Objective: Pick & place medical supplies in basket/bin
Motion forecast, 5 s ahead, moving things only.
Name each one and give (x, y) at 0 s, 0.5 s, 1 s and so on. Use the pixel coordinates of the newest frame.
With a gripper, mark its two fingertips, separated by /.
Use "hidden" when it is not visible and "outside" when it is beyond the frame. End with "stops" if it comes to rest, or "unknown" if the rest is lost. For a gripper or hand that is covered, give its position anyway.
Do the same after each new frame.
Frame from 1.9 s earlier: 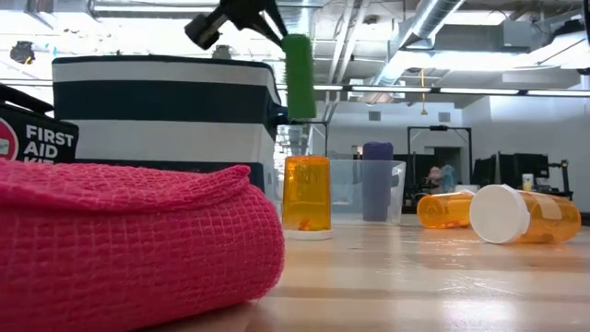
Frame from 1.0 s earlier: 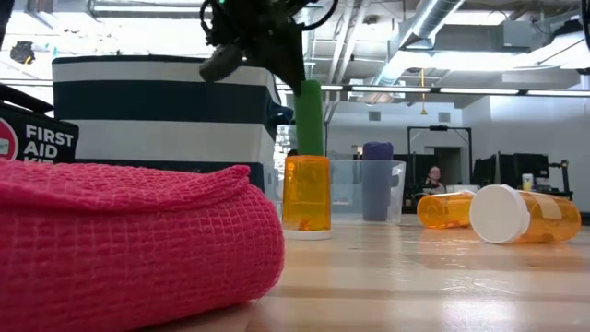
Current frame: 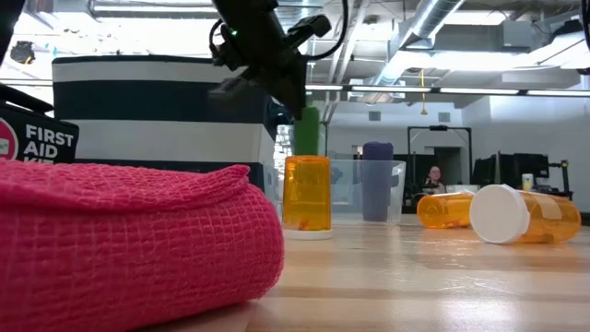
green bandage roll: (306, 147) (313, 154) (313, 166) (309, 173) (308, 176) (307, 178) stops
robot's left gripper: (302, 113)/(302, 113) (309, 122)/(309, 122) (309, 132)/(309, 132) (302, 141)/(302, 140) (301, 144)/(301, 144) (299, 147)/(303, 144) (297, 149)/(306, 142) (297, 147)/(307, 140) (296, 145)/(306, 138) stops

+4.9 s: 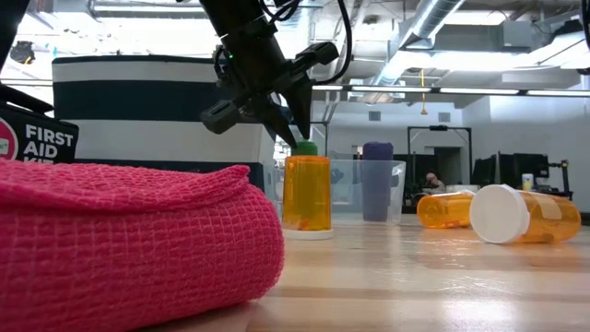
red bandage roll: (134, 243) (134, 243) (134, 243) (134, 243) (134, 243) (134, 243) (134, 243) (134, 243) (129, 245) (116, 249) (129, 111)
robot's left gripper: (296, 144)/(306, 136) (300, 77)/(311, 68) outside outside outside (282, 114)/(156, 8) (257, 191)/(142, 135) (250, 178)/(164, 131) (250, 235)/(152, 194) (185, 215)/(169, 208) (253, 43)/(253, 43)

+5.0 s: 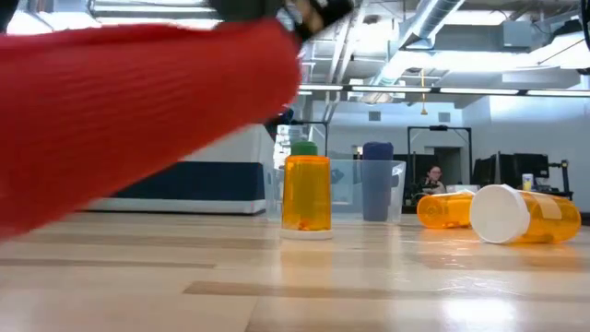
red bandage roll: (129, 111) (348, 28) (357, 61) (338, 108) (336, 143) (330, 160) (331, 167) (333, 171) (336, 175) (337, 178) (337, 180)
robot's left gripper: (253, 43)/(253, 43) outside (343, 35)/(343, 35) (335, 80)/(335, 80) (333, 114)/(333, 114) (327, 131)/(327, 131) (332, 135)/(332, 135) (336, 140)/(336, 140) (337, 143)/(337, 143) (339, 144)/(339, 145) (340, 144)/(340, 149)

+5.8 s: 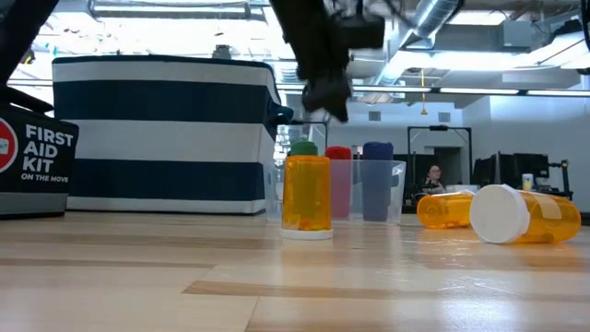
orange pill bottle with white cap: (307, 197) (307, 197) (307, 197) (307, 197) (307, 197) (307, 197) (307, 197) (320, 192) hidden hidden hidden
robot's left gripper: (343, 111)/(344, 118) outside outside (323, 76)/(286, 48) (319, 130)/(317, 121) (311, 158)/(318, 150) (308, 170)/(317, 162) (316, 163)/(326, 156) (381, 67)/(401, 37) outside outside

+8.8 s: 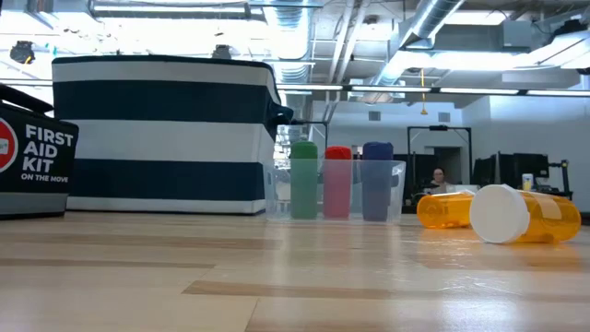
robot's right gripper: outside outside outside outside outside outside outside outside outside/(527, 108) outside/(520, 181) outside/(517, 205)

